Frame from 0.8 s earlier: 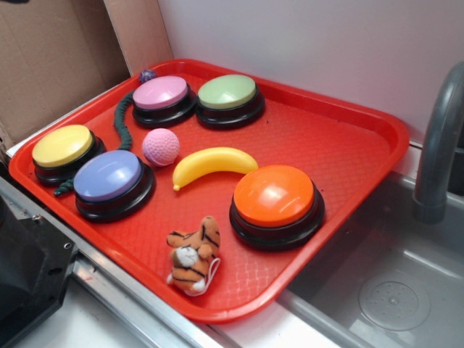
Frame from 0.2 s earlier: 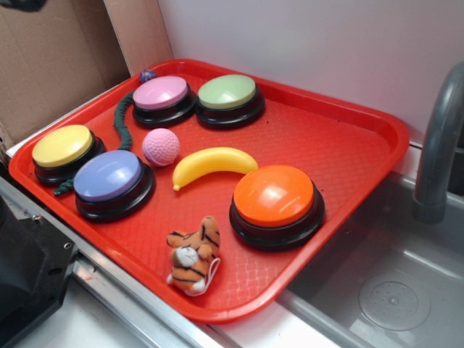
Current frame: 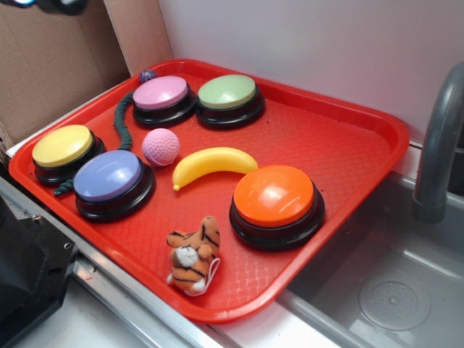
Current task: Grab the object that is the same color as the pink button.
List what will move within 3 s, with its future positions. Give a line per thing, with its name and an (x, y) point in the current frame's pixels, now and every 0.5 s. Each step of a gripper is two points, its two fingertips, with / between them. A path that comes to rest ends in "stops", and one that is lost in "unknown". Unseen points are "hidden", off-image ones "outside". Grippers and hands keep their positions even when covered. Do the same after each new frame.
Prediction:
robot's right gripper: outside (108, 42)/(154, 43) (133, 87)/(182, 89) (133, 118)/(183, 120) (133, 131)/(182, 134) (141, 137)/(179, 141) (141, 128)/(168, 132)

